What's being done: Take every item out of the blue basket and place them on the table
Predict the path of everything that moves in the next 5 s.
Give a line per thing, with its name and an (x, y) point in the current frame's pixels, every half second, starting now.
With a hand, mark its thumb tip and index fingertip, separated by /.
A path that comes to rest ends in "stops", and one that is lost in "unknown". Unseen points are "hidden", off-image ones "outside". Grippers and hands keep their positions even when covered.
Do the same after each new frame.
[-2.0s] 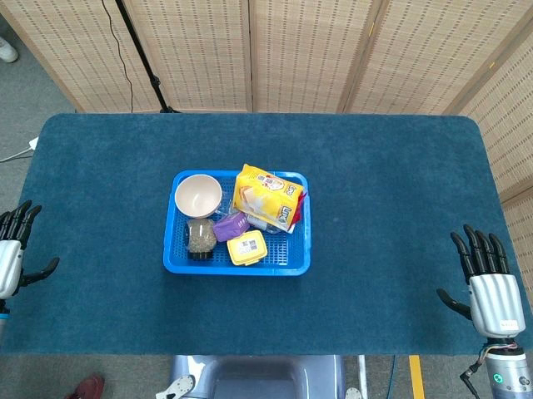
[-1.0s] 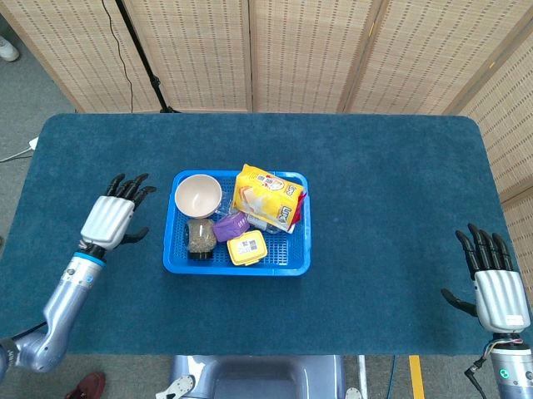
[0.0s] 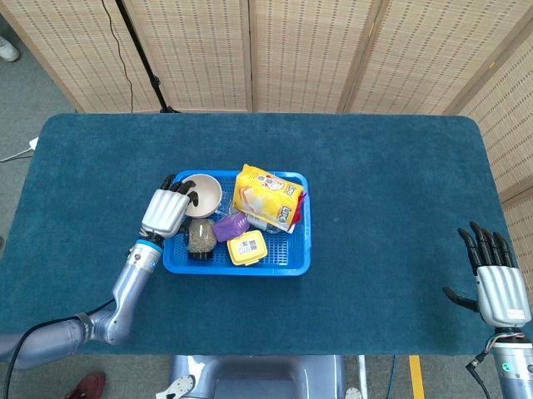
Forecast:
beige bowl: (198, 196) (202, 192) (182, 177) (124, 162) (113, 204) (116, 198) stops
yellow and red snack bag: (268, 198) (268, 198) (268, 198) (268, 198) (268, 198) (268, 198) (268, 198) (268, 198) (269, 197) (262, 188) (209, 144)
left robot hand: (188, 221)/(196, 204) (191, 216)/(195, 209) (172, 201)/(175, 194) (118, 187)/(120, 180) (123, 223)/(117, 176) (144, 225)/(144, 170) (195, 236)/(204, 182) (233, 222)/(246, 170) (252, 209)/(269, 166) (246, 191)/(256, 165) (187, 154)/(191, 123)
right robot hand: (445, 289)/(460, 229) (445, 289)/(460, 229) (443, 290)/(458, 231) (436, 293)/(449, 234) (429, 297)/(438, 238) (433, 295)/(444, 235) (436, 294)/(448, 234) (441, 291)/(454, 231) (446, 289)/(461, 229) (447, 289)/(461, 230) (439, 293)/(451, 234)

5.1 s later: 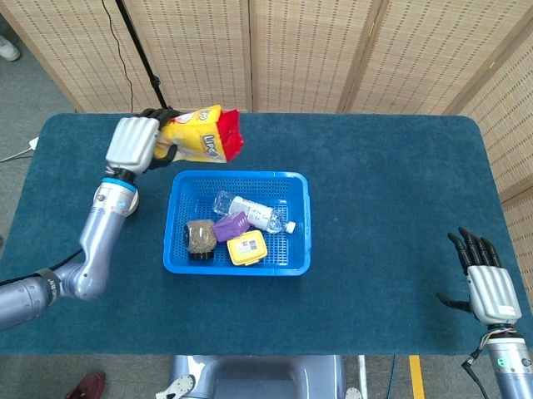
yellow and red snack bag: (198, 136) (104, 135) (94, 153) (131, 150) stops
purple carton: (231, 226) (231, 226) (231, 226) (231, 226) (231, 226) (231, 226) (231, 226) (231, 226) (228, 226) (230, 219) (278, 180)
left robot hand: (175, 147)/(178, 115) (85, 150)/(77, 119) (75, 172)/(66, 137) (111, 196)/(96, 136) (98, 226)/(84, 163) (67, 256)/(48, 191) (64, 254)/(42, 189) (63, 253)/(41, 188) (61, 251)/(37, 186) (61, 252)/(39, 187) (67, 255)/(48, 190)
right robot hand: (438, 294)/(449, 234) (428, 298)/(435, 239) (425, 300)/(431, 241) (428, 296)/(433, 235) (386, 281)/(376, 221) (315, 266)/(286, 209) (264, 257)/(235, 202) (243, 249)/(216, 199) (234, 239)/(216, 202) (235, 233)/(225, 207) (281, 198)/(275, 169)

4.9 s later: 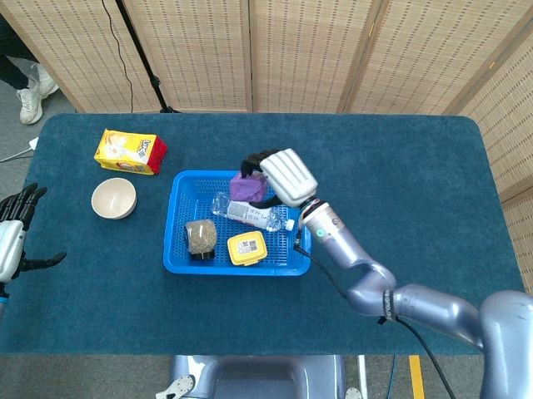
purple carton: (247, 186) (351, 185) (366, 213) hidden (364, 221) (364, 221) (364, 221) (364, 221) (364, 221) hidden hidden
yellow lidded box: (247, 249) (247, 249) (247, 249) (247, 249) (247, 249) (247, 249) (243, 247) (259, 221) (334, 199) (352, 239) (346, 257)
left robot hand: (66, 254)/(46, 189) (72, 259)/(56, 193) (73, 261)/(57, 195) (69, 260)/(52, 194) (70, 259)/(54, 193) (71, 258)/(55, 193) (71, 258)/(56, 194) (72, 260)/(58, 196) stops
right robot hand: (252, 204)/(243, 175) (350, 201)/(349, 173) (349, 231)/(338, 192) (309, 245)/(282, 189) (271, 262)/(239, 216) (262, 265)/(228, 226) (254, 264)/(227, 230) (267, 240)/(243, 201) (336, 221)/(321, 177) (358, 260)/(339, 219) (331, 235)/(310, 175)

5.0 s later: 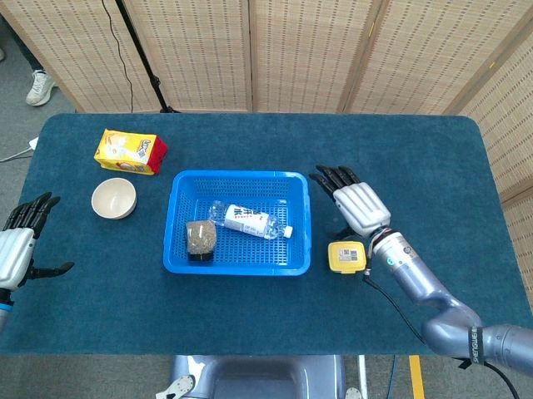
clear water bottle: (249, 220) (249, 220) (249, 220) (249, 220) (247, 218) (259, 194) (329, 167) (372, 195) (372, 185) stops
left robot hand: (73, 263)/(59, 198) (73, 262)/(59, 197) (69, 260)/(55, 195) (70, 260)/(56, 195) (71, 260)/(57, 196) (75, 264)/(64, 199) (80, 268)/(71, 203) (84, 270)/(77, 206) (105, 268)/(105, 204) (149, 259)/(167, 200) (185, 263)/(211, 207)
right robot hand: (331, 235)/(310, 175) (262, 242)/(241, 185) (254, 254)/(230, 203) (261, 249)/(243, 203) (264, 242)/(251, 205) (273, 220)/(266, 179) (344, 196)/(341, 153) (391, 219)/(384, 181) (388, 235)/(380, 177) (429, 277)/(421, 220) (439, 292)/(439, 235)

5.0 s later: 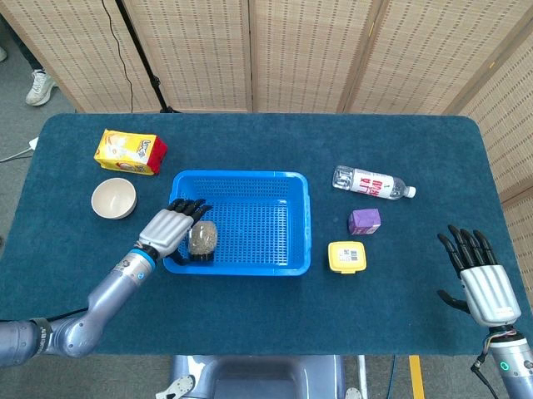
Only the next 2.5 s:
spice jar with black lid: (201, 239) (203, 238) (212, 232) (205, 227) (166, 229) (130, 242)
left robot hand: (185, 263)/(211, 207) (199, 256)/(218, 205) (200, 248)/(218, 211) (195, 245)/(211, 206) (158, 251)/(171, 207) (121, 265)/(126, 213)
right robot hand: (439, 292)/(439, 235) (446, 287)/(450, 230) (446, 284)/(453, 227) (446, 283)/(453, 226) (443, 285)/(450, 228) (442, 287)/(448, 229)

